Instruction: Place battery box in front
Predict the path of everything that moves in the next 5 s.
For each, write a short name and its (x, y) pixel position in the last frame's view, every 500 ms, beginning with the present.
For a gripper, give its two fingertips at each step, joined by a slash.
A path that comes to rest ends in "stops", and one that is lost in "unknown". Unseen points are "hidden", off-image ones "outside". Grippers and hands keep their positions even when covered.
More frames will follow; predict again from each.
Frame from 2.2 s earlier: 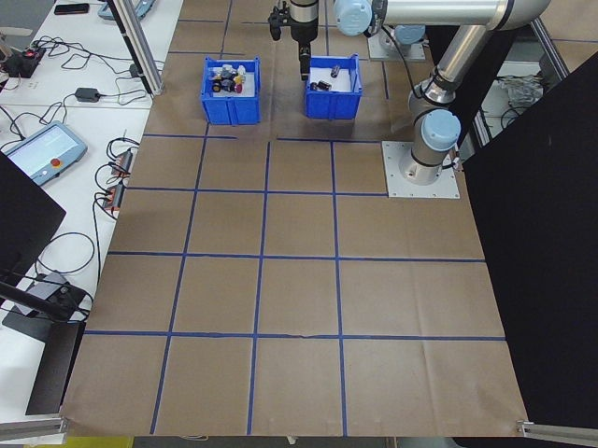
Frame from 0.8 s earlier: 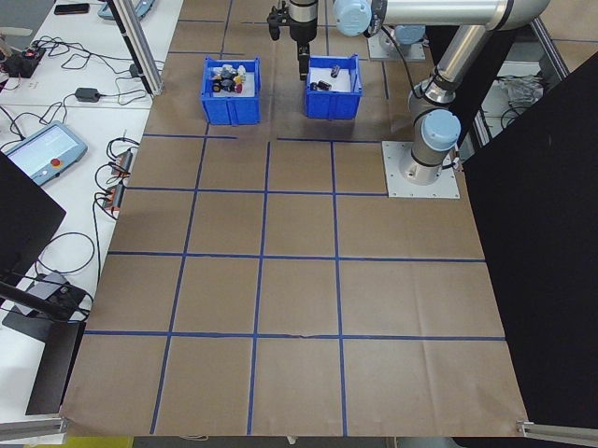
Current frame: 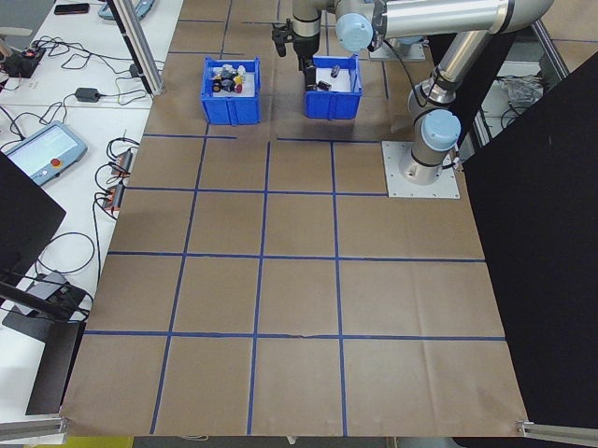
blue bin with black batteries: (333, 87) (333, 87) (333, 87) (333, 87) (333, 87) (333, 87) (333, 87) (333, 87) (333, 87) (329, 90) (324, 96)
robot's left gripper: (309, 91)/(302, 73) (327, 94)/(311, 79) (347, 84)/(325, 75) (372, 76)/(348, 74) (379, 72)/(356, 73) (374, 78)/(352, 77) (372, 78)/(350, 77) (366, 83)/(349, 82) (356, 83)/(356, 83) (354, 79)/(354, 79) (348, 86)/(348, 86)
robot's right gripper: outside outside outside (258, 11)/(238, 4) (255, 44)/(231, 39) (265, 62)/(241, 62) (270, 74)/(247, 74) (269, 81)/(247, 81) (266, 85)/(249, 84) (258, 87)/(250, 87) (252, 82)/(252, 82)

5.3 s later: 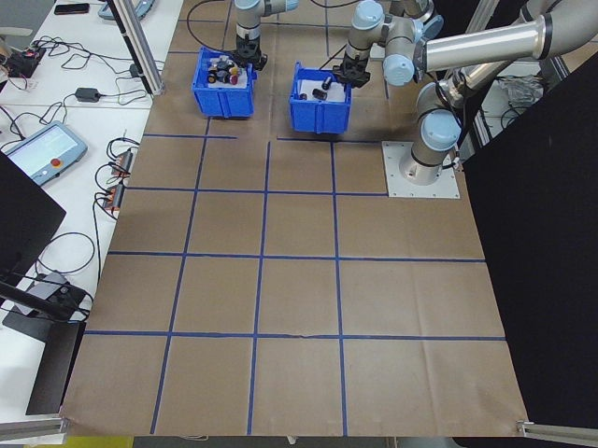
blue bin with black batteries: (320, 99) (304, 105) (282, 103) (256, 96) (238, 91) (235, 88) stops
blue bin with colourful buttons: (224, 83) (225, 42) (234, 20) (247, 10) (259, 3) (267, 3) (275, 2) hidden hidden (305, 31) (309, 40)
robot's left gripper: (344, 93)/(344, 93) (333, 100)/(333, 100) (309, 99)/(309, 99) (276, 92)/(276, 92) (260, 79)/(259, 79) (255, 75)/(253, 75) (263, 74)/(245, 71) (266, 65)/(247, 61) (283, 62)/(260, 55) (301, 70)/(284, 55) (303, 79)/(297, 62)
robot's right gripper: (249, 71)/(249, 71) (247, 31)/(247, 31) outside outside outside outside outside outside (311, 4)/(311, 4) (324, 20)/(324, 20) (333, 33)/(333, 33)

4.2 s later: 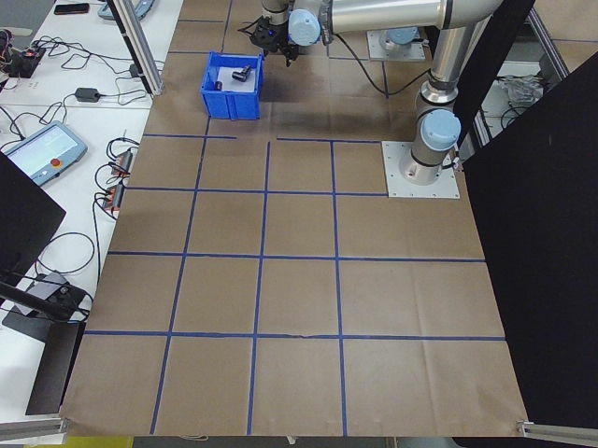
blue bin with colourful buttons: hidden (305, 31) (313, 46) (315, 56) (315, 64) (315, 71) (314, 73) stops
robot's left gripper: (289, 66)/(268, 56) (304, 73)/(291, 56) (301, 79)/(299, 62) (300, 78)/(300, 60) (299, 76)/(299, 58) (297, 76)/(297, 59) stops
robot's right gripper: (317, 9)/(317, 9) (328, 25)/(328, 25) (335, 38)/(335, 38) (338, 51)/(338, 51) (336, 59)/(336, 59) (337, 62)/(334, 61) (340, 64)/(334, 63) (349, 65)/(328, 62) (346, 47)/(325, 42) (324, 9)/outside outside

